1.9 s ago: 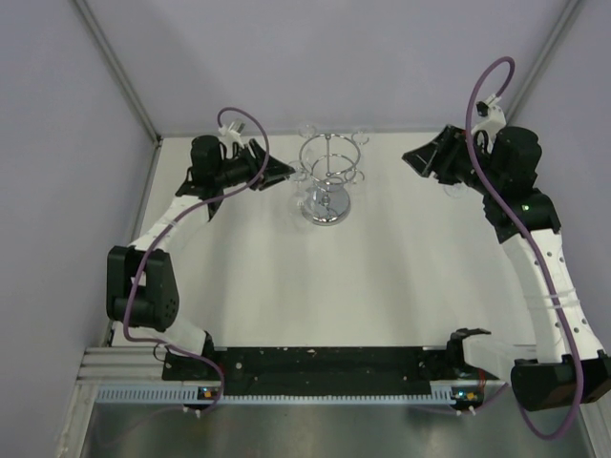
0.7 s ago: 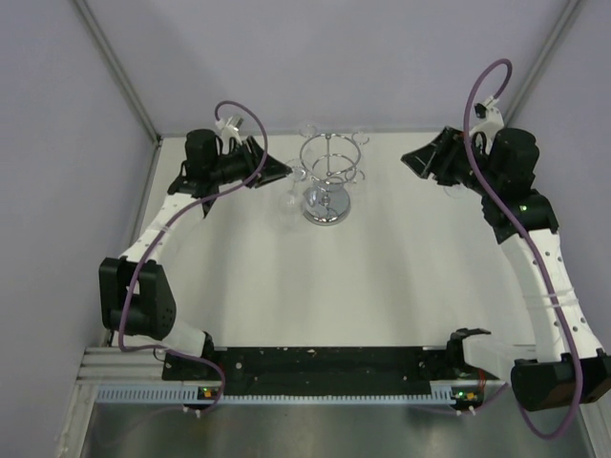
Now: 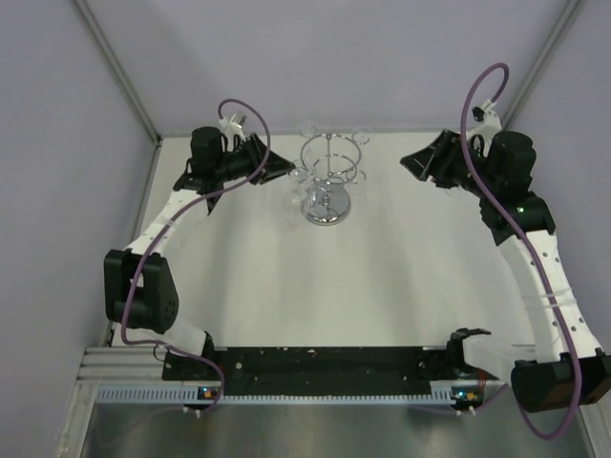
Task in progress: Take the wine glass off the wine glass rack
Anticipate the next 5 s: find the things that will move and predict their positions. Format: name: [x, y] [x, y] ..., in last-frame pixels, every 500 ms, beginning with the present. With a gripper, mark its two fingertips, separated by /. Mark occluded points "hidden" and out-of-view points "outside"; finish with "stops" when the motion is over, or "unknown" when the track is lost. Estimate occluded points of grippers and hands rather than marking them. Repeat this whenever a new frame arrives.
clear wine glass: [300, 193] [299, 193] [296, 191] [294, 189] [288, 190] [287, 195] [288, 210] [291, 223] [292, 217] [292, 216] [291, 205]
robot's left gripper: [291, 169]/[295, 165] [296, 168]/[298, 165] [298, 167]/[299, 167] [296, 167]/[297, 166] [288, 167]/[289, 166] [283, 180]/[284, 180] [276, 206]/[277, 207] [285, 222]/[285, 224] [288, 228]/[288, 230] [289, 230]/[289, 232] [288, 235]/[289, 238]
robot's right gripper: [403, 160]/[419, 163] [402, 161]/[419, 164] [402, 161]/[419, 164] [402, 161]/[419, 164] [397, 164]/[413, 167] [378, 174]/[394, 174] [359, 208]/[371, 210] [323, 207]/[329, 218] [298, 214]/[303, 227] [282, 222]/[284, 230] [282, 225]/[282, 226]

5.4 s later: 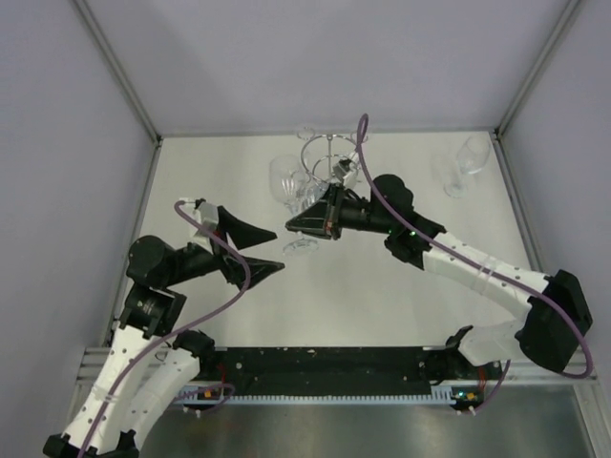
clear wine glass: [290, 196] [337, 212] [349, 242] [337, 255] [328, 255] [323, 255] [322, 256] [321, 261] [312, 251] [293, 229] [268, 198]
robot's left gripper: [277, 234]/[284, 260] [282, 220]/[290, 228] [288, 213]/[295, 209] [295, 230]/[300, 224] [295, 237]/[300, 232] [296, 241]/[298, 239] [298, 243]/[299, 242] [298, 250]/[299, 250] [305, 242]/[307, 242] [269, 215]/[270, 215] [230, 195]/[231, 195]
robot's right gripper: [288, 223]/[289, 224] [342, 242]/[342, 242] [367, 269]/[367, 268] [361, 270]/[362, 269] [352, 270]/[352, 269] [347, 270]/[347, 268] [348, 270]/[348, 268] [338, 269]/[347, 245] [361, 238]/[385, 211] [360, 230]/[388, 208] [346, 210]/[374, 196]

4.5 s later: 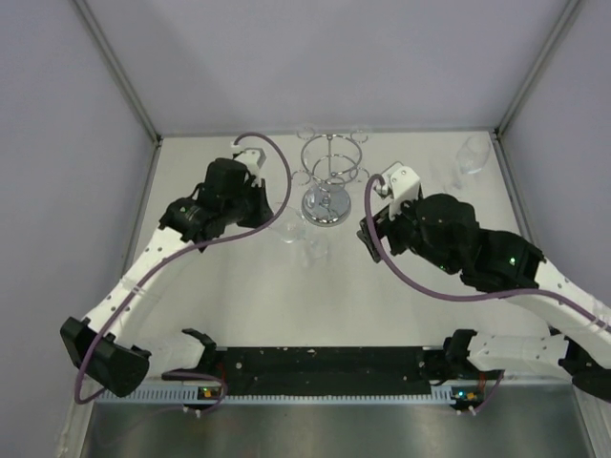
clear wine glass: [293, 229] [268, 198] [258, 177] [260, 177] [271, 183] stops
robot's left gripper: [270, 215]/[271, 215] [230, 196]/[231, 196] [237, 155]/[238, 155] [240, 162]/[241, 162] [252, 168]/[253, 168] [252, 169]/[255, 169] [252, 167]/[265, 168] [239, 171]/[256, 172] [250, 190]/[266, 190] [259, 213]/[273, 214] [261, 218]/[275, 219]
robot's right gripper: [360, 230]/[388, 208] [346, 210]/[374, 197] [348, 208]/[376, 196] [347, 207]/[374, 195] [347, 210]/[374, 198] [347, 211]/[374, 198] [347, 211]/[374, 198] [359, 178]/[388, 173] [375, 137]/[396, 145] [369, 127]/[382, 137] [362, 127]/[367, 132]

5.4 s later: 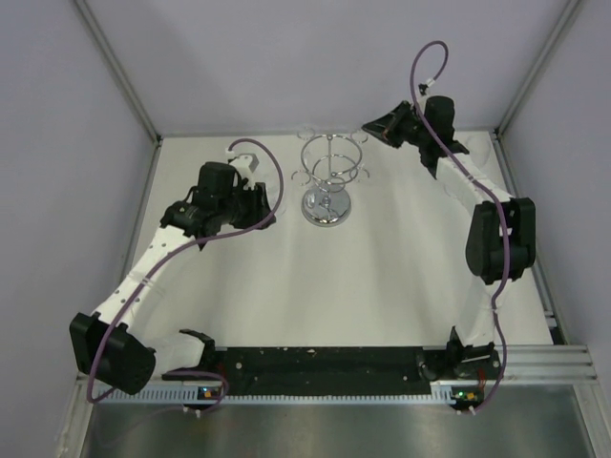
clear champagne flute: [356, 161] [363, 156] [379, 154] [400, 117] [382, 148] [377, 190] [366, 204] [358, 206] [353, 207] [349, 209] [349, 214]
robot's left gripper: [261, 218]/[275, 219] [261, 219]/[275, 220] [264, 219]/[278, 220] [284, 205]/[294, 206] [303, 183]/[306, 183] [307, 180]/[302, 183] [309, 183]/[298, 186] [315, 192]/[303, 196] [314, 195]/[303, 200] [310, 199]/[305, 201] [309, 201]/[305, 203]
robot's right gripper: [364, 127]/[364, 128] [367, 121]/[367, 121] [382, 123]/[382, 123] [409, 86]/[409, 86] [408, 142]/[408, 142] [430, 208]/[430, 208] [426, 221]/[425, 220] [416, 216]/[415, 215] [412, 215]/[412, 214] [410, 214]/[410, 214] [413, 230]/[399, 212]

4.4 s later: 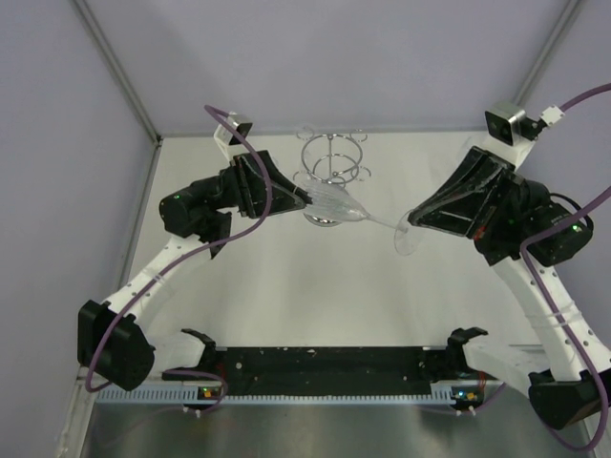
clear champagne flute: [348, 208] [349, 213] [349, 218] [349, 220] [328, 221] [276, 221] [268, 210] stops
robot's left gripper: [310, 198]/[304, 201] [309, 201]/[305, 202] [307, 203]/[306, 203] [310, 207]/[310, 208] [306, 213]/[307, 213] [265, 213]/[266, 213] [261, 202]/[262, 203] [266, 204]/[267, 204] [267, 204]/[273, 206] [264, 191]/[277, 194] [260, 144]/[275, 146]
robot's right gripper: [410, 214]/[410, 214] [413, 228]/[399, 211] [403, 231]/[393, 211] [402, 197]/[405, 181] [405, 177]/[418, 169] [383, 176]/[397, 172] [373, 173]/[387, 171] stops

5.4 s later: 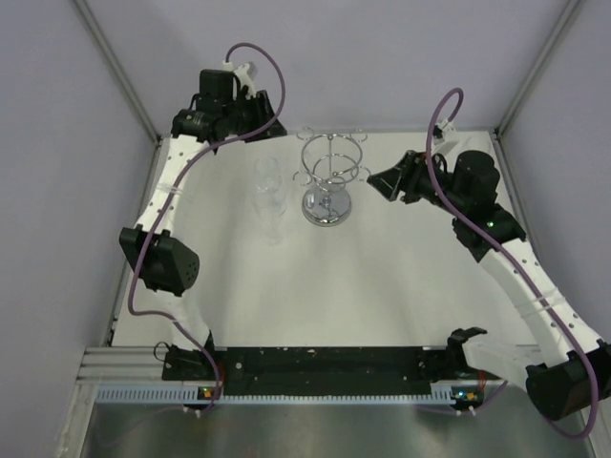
clear champagne flute: [308, 163] [308, 163] [308, 163] [308, 163] [308, 163] [307, 163] [302, 160] [296, 156] [289, 148] [284, 138] [283, 135]
robot's left gripper: [274, 135]/[285, 132] [290, 130]/[298, 125] [286, 132]/[294, 126] [289, 125]/[295, 119] [293, 128]/[299, 122] [296, 129]/[300, 126] [299, 125]/[300, 125] [300, 124]/[300, 124] [291, 119]/[291, 119] [294, 107]/[294, 107] [286, 94]/[286, 94]

